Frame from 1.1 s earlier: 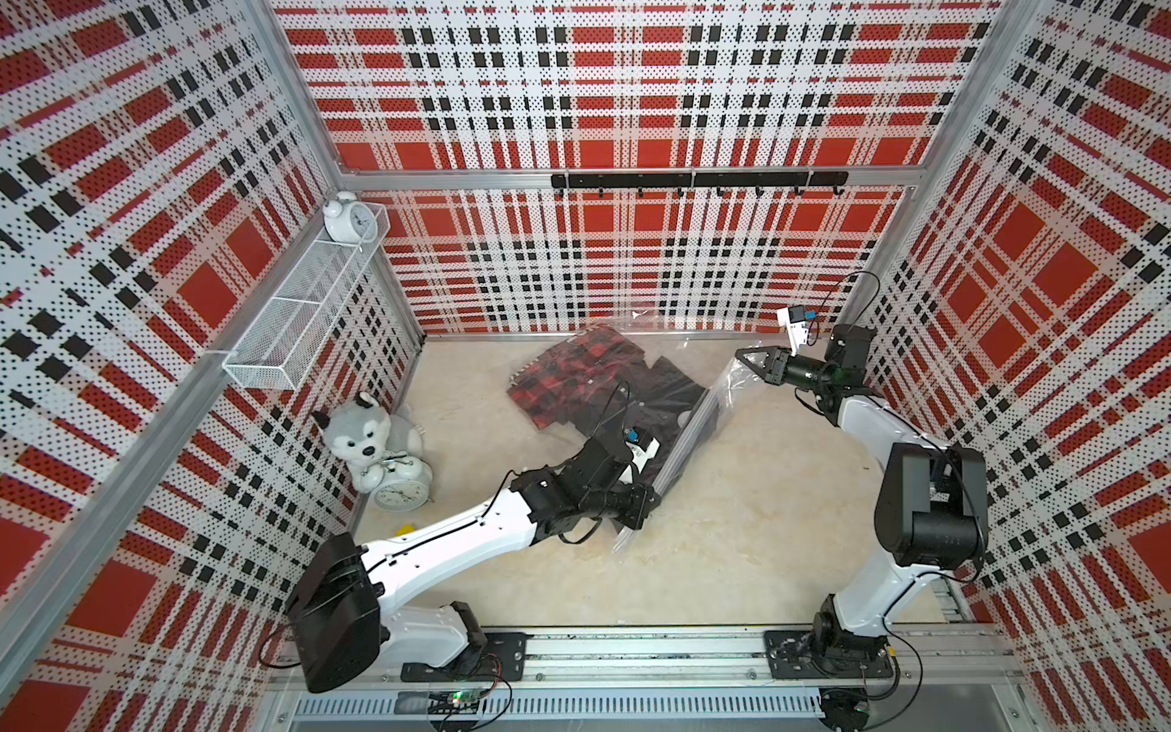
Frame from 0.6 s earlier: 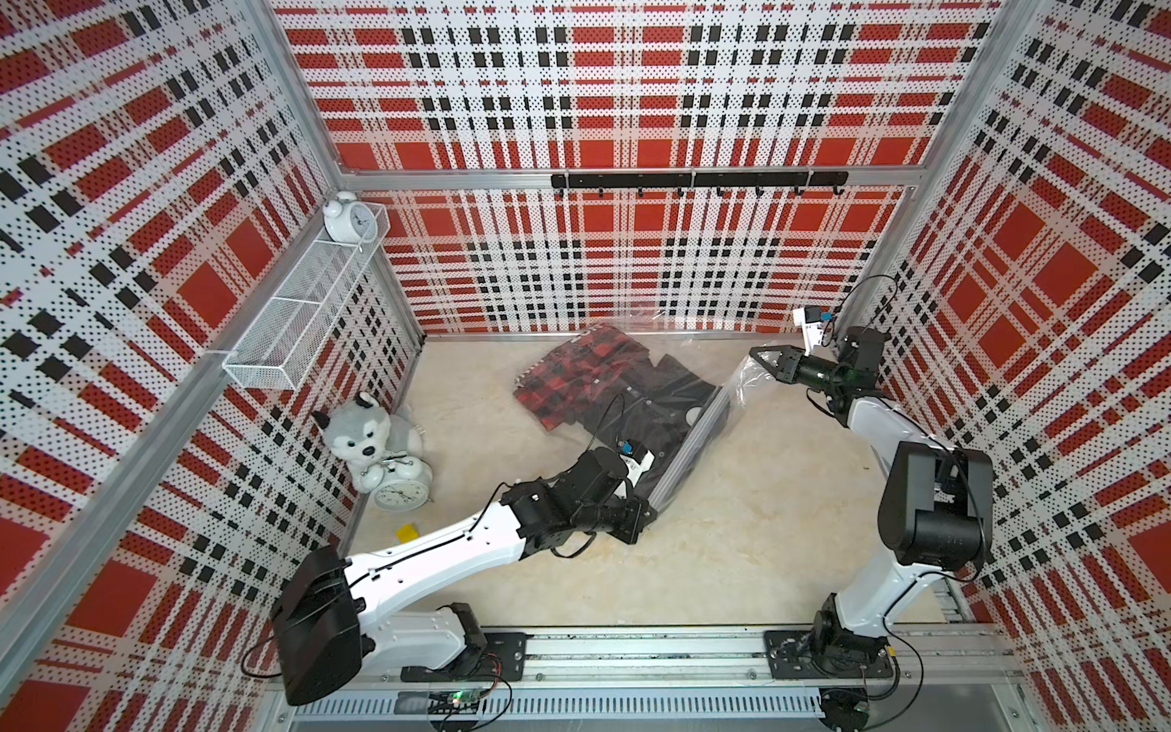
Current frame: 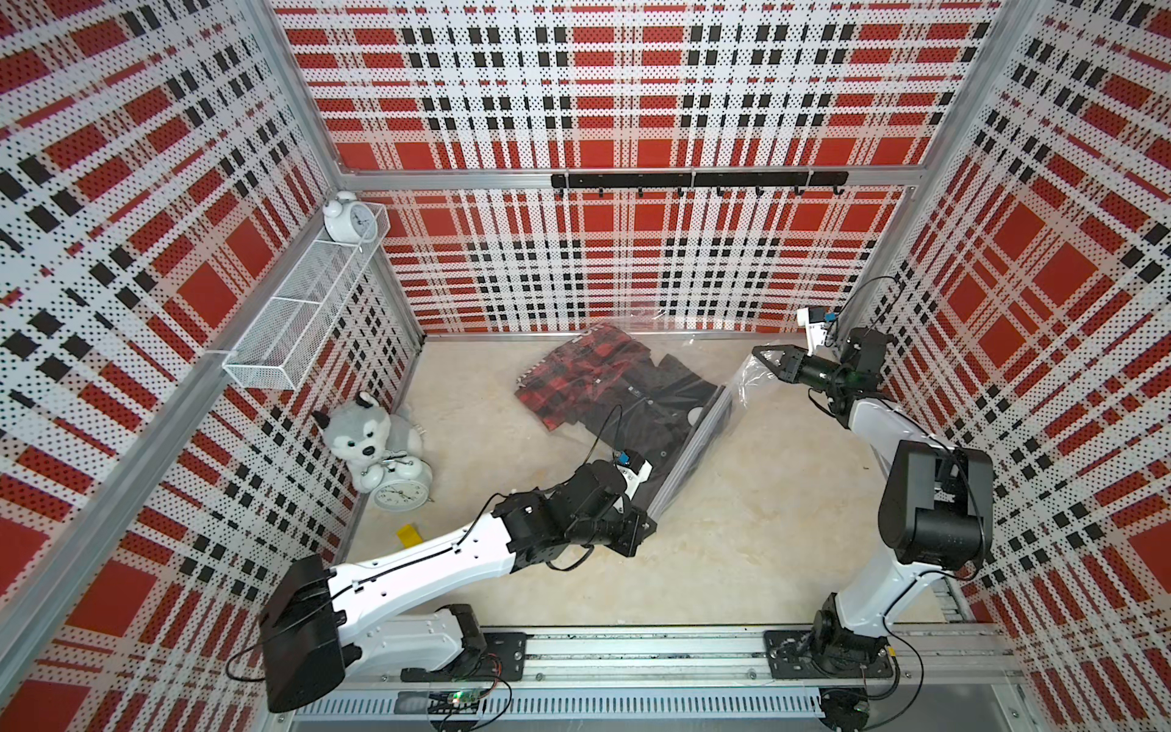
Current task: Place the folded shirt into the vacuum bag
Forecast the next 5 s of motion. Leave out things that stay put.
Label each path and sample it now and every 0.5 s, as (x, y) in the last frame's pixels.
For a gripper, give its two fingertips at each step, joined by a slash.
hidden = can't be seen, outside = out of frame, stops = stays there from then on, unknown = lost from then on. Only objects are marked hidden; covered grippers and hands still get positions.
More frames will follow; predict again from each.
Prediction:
clear vacuum bag with shirts: (642, 406) (659, 416) (669, 423) (675, 429) (678, 432) (679, 432) (684, 432) stops
robot's left gripper: (649, 532)/(652, 533) (680, 560)/(683, 561) (776, 543)/(778, 545) (779, 488)/(813, 498) (646, 370)/(678, 367) (599, 376)/(626, 368) (586, 419)/(613, 410) (609, 468)/(640, 463) (538, 411)/(576, 402) (447, 443)/(493, 428) (457, 440)/(502, 432)
robot's right gripper: (758, 348)/(759, 348) (809, 346)/(846, 357) (817, 395)/(859, 411) (827, 400)/(869, 423) (759, 410)/(792, 420) (694, 435)/(720, 437) (698, 458)/(728, 462) (740, 440)/(773, 449) (782, 424)/(831, 432) (802, 440)/(852, 453) (786, 434)/(833, 443)

